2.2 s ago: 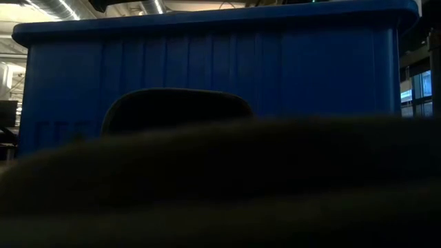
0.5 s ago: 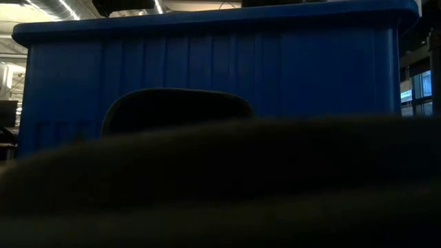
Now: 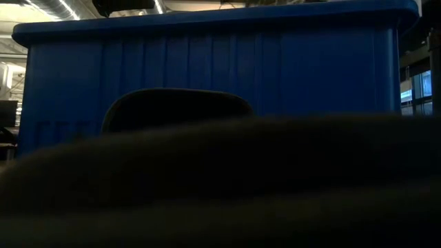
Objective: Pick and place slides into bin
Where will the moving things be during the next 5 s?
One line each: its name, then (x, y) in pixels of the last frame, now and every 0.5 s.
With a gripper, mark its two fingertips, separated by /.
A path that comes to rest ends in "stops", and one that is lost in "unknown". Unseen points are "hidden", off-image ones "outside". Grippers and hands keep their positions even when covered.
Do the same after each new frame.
olive green slide sandal: (227, 180) (227, 180) (227, 180) (227, 180) (227, 180) (237, 162) (261, 114) (276, 86) hidden hidden hidden
right gripper: outside outside outside outside (178, 83)/(198, 94) (175, 102)/(194, 116) (183, 88)/(204, 97) (187, 79)/(210, 86) outside outside outside

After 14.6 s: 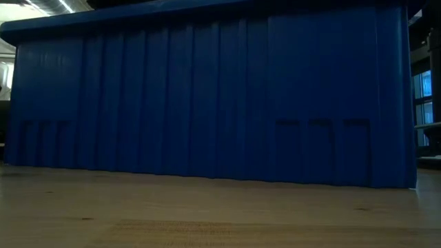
blue plastic bin: (216, 87) (216, 87) (222, 87) (227, 87) (232, 87) stops

